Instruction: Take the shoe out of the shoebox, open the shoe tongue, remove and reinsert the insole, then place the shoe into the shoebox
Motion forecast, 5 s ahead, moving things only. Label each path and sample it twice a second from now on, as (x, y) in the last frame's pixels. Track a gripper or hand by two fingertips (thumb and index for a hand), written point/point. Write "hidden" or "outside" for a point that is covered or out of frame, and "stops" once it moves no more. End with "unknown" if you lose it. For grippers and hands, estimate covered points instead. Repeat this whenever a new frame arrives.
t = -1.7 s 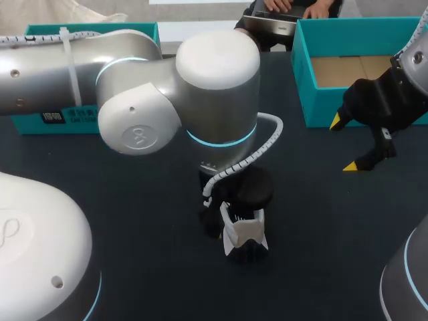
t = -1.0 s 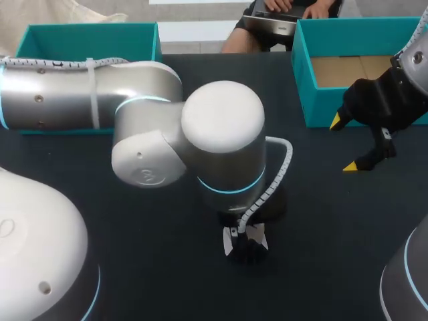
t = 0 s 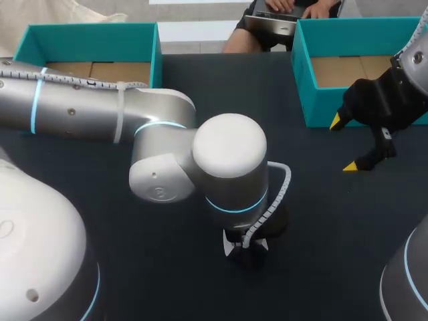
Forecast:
beige sneaker with white logo: (237, 206) (225, 183) (214, 149) (206, 114) (187, 82) (139, 40) (85, 18) (64, 11) (61, 12) (54, 15) (46, 16)
robot's left gripper: (242, 236)/(247, 263) (237, 246)/(238, 253) (221, 202)/(219, 208) (203, 158)/(200, 164) (189, 125)/(186, 131) (126, 71)/(123, 76) (68, 42)/(63, 46) (45, 33)/(41, 36) (40, 36)/(35, 39) (40, 40)/(36, 43) (33, 43)/(30, 47)

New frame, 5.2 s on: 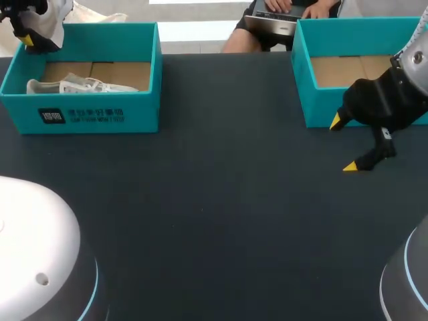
beige sneaker with white logo: (43, 17) (48, 20) (53, 24) (61, 36) (70, 51) (72, 40) (82, 39) (91, 54) (92, 59) (94, 63) (94, 66)
robot's left gripper: (34, 44)/(30, 47) (14, 41)/(9, 44) (5, 39)/outside (3, 37)/outside (13, 41)/(7, 37) (20, 36)/(14, 33) (34, 41)/(28, 39) (43, 56)/(38, 54) (49, 67)/(43, 65) (60, 61)/(37, 55) (60, 48)/(32, 44)

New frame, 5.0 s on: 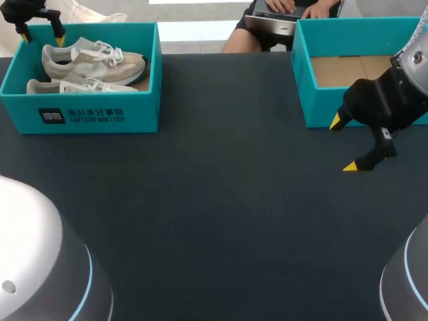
white sneaker with black logo: (83, 96) (83, 96) (83, 96) (83, 96) (83, 96) (83, 96) (79, 92) (64, 68) (50, 45) (44, 43) (54, 60)
hand on the left: (295, 4)/(294, 11) (295, 4)/(295, 11) (295, 4)/(294, 11) (293, 3)/(291, 10) (291, 3)/(289, 10) (290, 3)/(287, 10) (293, 3)/(292, 11) (293, 3)/(291, 11) (293, 3)/(291, 11) (292, 3)/(290, 11) (290, 3)/(285, 11)
robot's left gripper: (60, 48)/(32, 44) (45, 65)/(14, 63) (39, 79)/(12, 76) (32, 88)/(27, 87) (35, 91)/(24, 90) (38, 95)/(26, 94) (33, 101)/(27, 100) (18, 81)/(12, 79) outside outside outside

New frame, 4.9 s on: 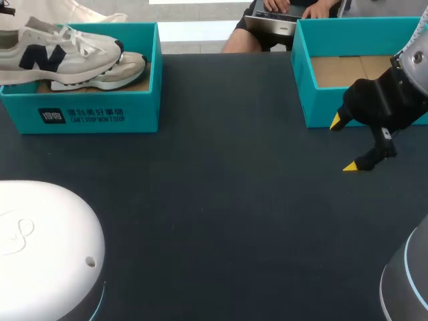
white sneaker with black logo: (49, 56) (71, 74) (107, 115) (121, 134) (146, 145) (187, 160) (219, 178) (232, 190) (235, 196) (239, 202) (239, 202)
robot's left gripper: outside (1, 73)/outside (39, 111)/(34, 111) (51, 126)/(46, 126) (69, 141)/(64, 141) (117, 159)/(112, 159) (153, 176)/(148, 176) (173, 189)/(169, 189) (178, 195)/(174, 195) (193, 195)/(170, 193) (180, 173)/(141, 180)

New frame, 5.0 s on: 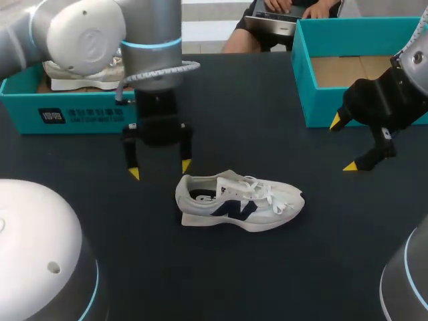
robot's left gripper: (180, 173)/(141, 180) (161, 168)/(124, 183) (133, 160)/(101, 184) (126, 159)/(103, 189) (132, 168)/(121, 198) (144, 179)/(143, 210) (148, 186)/(147, 217) (156, 188)/(155, 220) (176, 188)/(177, 220) (191, 185)/(193, 216) (199, 189)/(201, 215)

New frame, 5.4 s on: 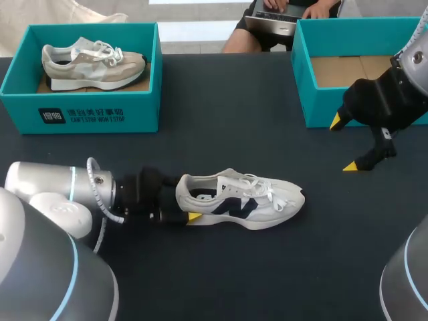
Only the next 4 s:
hand on the left: (288, 2)/(283, 11) (290, 2)/(284, 11) (290, 2)/(284, 11) (290, 2)/(285, 11) (289, 2)/(284, 11) (289, 2)/(285, 11) (292, 2)/(288, 10) (294, 3)/(292, 10) (284, 2)/(277, 10)
robot's right gripper: (346, 172)/(334, 135) (346, 172)/(334, 135) (322, 158)/(324, 122) (279, 151)/(300, 122) (271, 152)/(299, 129) (243, 154)/(275, 136) (218, 157)/(254, 145) (215, 159)/(252, 149) (211, 177)/(249, 176)

